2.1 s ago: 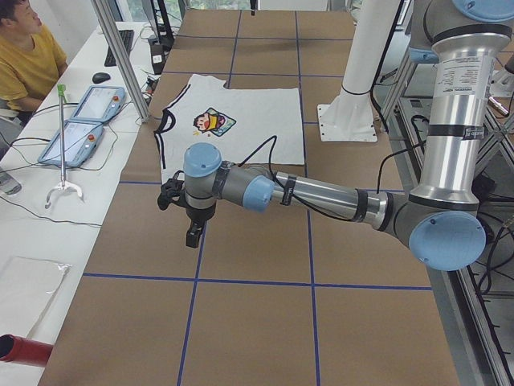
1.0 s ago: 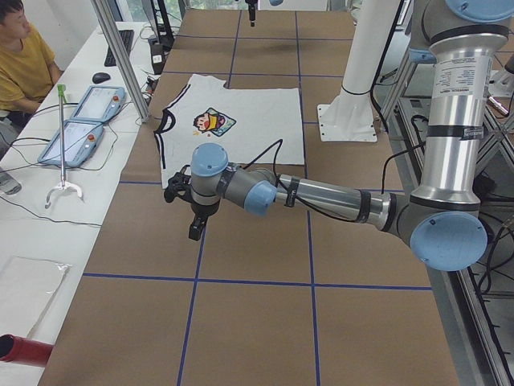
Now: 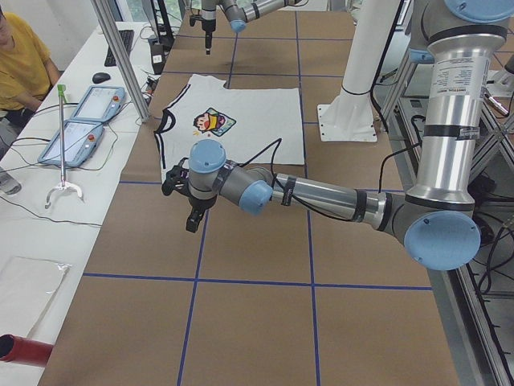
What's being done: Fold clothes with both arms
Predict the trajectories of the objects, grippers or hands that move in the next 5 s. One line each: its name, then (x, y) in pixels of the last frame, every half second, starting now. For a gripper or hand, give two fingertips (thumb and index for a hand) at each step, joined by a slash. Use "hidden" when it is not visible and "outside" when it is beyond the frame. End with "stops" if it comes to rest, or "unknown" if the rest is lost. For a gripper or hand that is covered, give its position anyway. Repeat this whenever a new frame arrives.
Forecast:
robot's right gripper: (209, 56)/(211, 50) (199, 72)/(203, 66) (195, 78)/(199, 72) (193, 78)/(197, 72) (192, 78)/(196, 73) (191, 78)/(194, 74) (192, 77)/(192, 77) (189, 72)/(189, 72) (194, 83)/(194, 83) (187, 94)/(187, 94) (183, 97)/(183, 97)

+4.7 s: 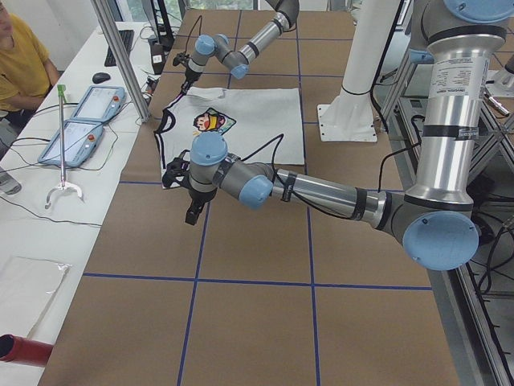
human hand on the left: (43, 100)/(45, 103) (43, 100)/(45, 103) (43, 100)/(45, 103) (46, 95)/(48, 98) (52, 85)/(55, 88) (56, 74)/(60, 77) (54, 62)/(61, 65) (57, 67)/(62, 70) (57, 72)/(61, 74) (49, 74)/(53, 77) (41, 76)/(46, 79)
human hand on the right: outside outside outside outside outside (57, 71)/(62, 75) (63, 60)/(69, 64) (63, 61)/(69, 65) (61, 62)/(66, 66) (51, 66)/(57, 70) (41, 70)/(47, 74)
robot's left gripper: (193, 221)/(205, 198) (193, 220)/(205, 196) (192, 203)/(198, 180) (190, 186)/(191, 166) (175, 190)/(174, 173) (166, 189)/(164, 174) (167, 189)/(166, 177) (166, 187)/(166, 180) (165, 188)/(165, 182) (164, 182)/(164, 182) (168, 150)/(168, 150)
robot's right gripper: (185, 96)/(185, 96) (182, 99)/(185, 96) (187, 96)/(195, 90) (204, 74)/(211, 71) (216, 61)/(222, 59) stops

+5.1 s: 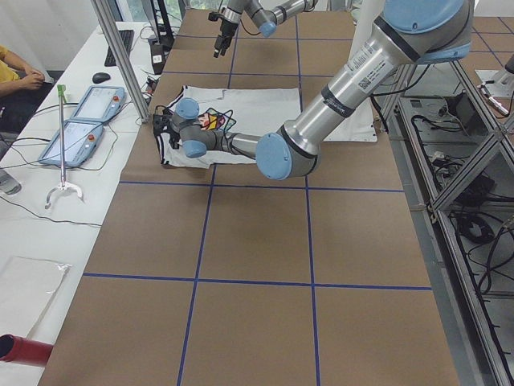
human hand on the left: (39, 76)/(43, 80) (29, 77)/(35, 81) (20, 77)/(26, 82) (11, 78)/(17, 83) (17, 78)/(23, 82) (25, 78)/(31, 81) (34, 77)/(40, 81) (43, 75)/(49, 78) (53, 73)/(57, 75) (59, 71)/(63, 72) (58, 68)/(63, 71)
human hand on the right: (39, 72)/(44, 76) (28, 72)/(34, 77) (18, 73)/(23, 78) (8, 74)/(13, 79) (15, 74)/(20, 78) (23, 73)/(29, 78) (31, 73)/(37, 77) (42, 71)/(47, 75) (54, 68)/(59, 72) (62, 65)/(66, 69) (61, 64)/(66, 68)
robot's left gripper: (172, 141)/(172, 141) (174, 136)/(174, 135) (175, 133)/(175, 127) (194, 129)/(194, 117) (221, 121)/(221, 108) (236, 118)/(236, 103) (239, 123)/(238, 108) stops
robot's right gripper: (216, 59)/(222, 57) (217, 60)/(223, 58) (218, 59)/(224, 57) (232, 57)/(239, 55) (262, 64)/(269, 59) (283, 79)/(292, 74) (293, 86)/(301, 81) (295, 91)/(303, 86) (295, 93)/(302, 88) stops

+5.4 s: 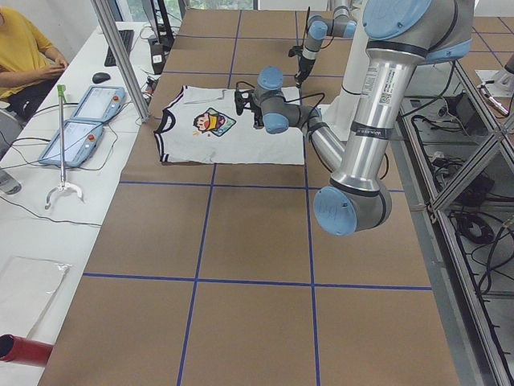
robot's left gripper: (254, 127)/(252, 112) (283, 139)/(279, 127) (299, 155)/(294, 144) (302, 162)/(297, 152) (301, 166)/(296, 157) (304, 167)/(300, 158) (305, 167)/(301, 160) (304, 164)/(303, 162) (304, 155)/(304, 154) (317, 142)/(317, 141) (319, 130)/(319, 130)
robot's right gripper: (298, 89)/(298, 89) (298, 87)/(298, 87) (299, 87)/(299, 87) (299, 86)/(299, 86) (299, 86)/(299, 86) (299, 86)/(299, 86) (299, 86)/(299, 86) (299, 87)/(299, 87) (299, 86)/(299, 86) (312, 84)/(312, 84) (307, 77)/(307, 77)

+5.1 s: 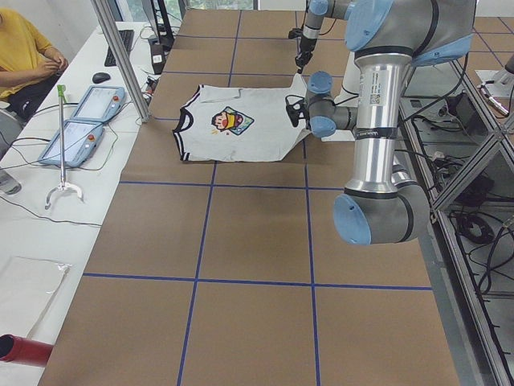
white printed T-shirt: (243, 122) (233, 122) (224, 122) (219, 123) stops
robot's left gripper: (309, 128)/(309, 128) (259, 130)/(258, 130) (222, 136)/(222, 136) (202, 145)/(202, 144) (190, 151)/(190, 150) (184, 150)/(184, 150) (177, 155)/(177, 150) stops
robot's right gripper: (300, 75)/(300, 75) (269, 74)/(269, 74) (236, 69)/(236, 69) (217, 73)/(217, 73) (208, 79)/(208, 79) (205, 79)/(205, 79) (203, 79)/(203, 79) (209, 78)/(213, 76) (239, 85)/(245, 83) (248, 92)/(254, 88) (249, 93)/(254, 90)

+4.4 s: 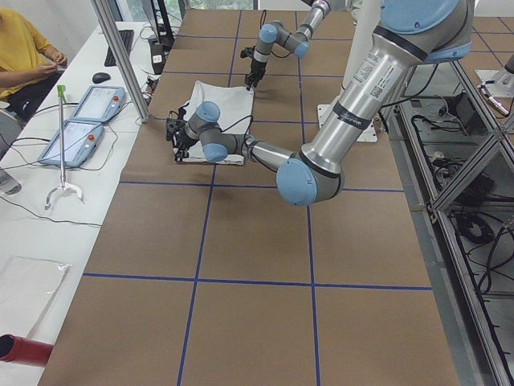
white printed T-shirt: (215, 125) (215, 125) (219, 122) (236, 113) (268, 104) (278, 104) (281, 105) (281, 105) (281, 105) (268, 111) (254, 117)
robot's left gripper: (177, 156)/(177, 148) (177, 156)/(177, 148) (177, 157)/(177, 149) (186, 147)/(186, 137) (223, 133)/(222, 119) (264, 128)/(260, 110) (280, 137)/(274, 123) (281, 145)/(276, 135) (274, 146)/(273, 145) (248, 145)/(248, 145) (203, 139)/(203, 138)
robot's right gripper: (248, 91)/(254, 88) (249, 93)/(254, 90) (252, 89)/(252, 89) (276, 77)/(276, 77) (317, 74)/(318, 74) (329, 76)/(331, 73) (305, 74)/(315, 67) (299, 74)/(310, 67) (297, 74)/(308, 68) (296, 74)/(307, 68) (291, 72)/(303, 67)

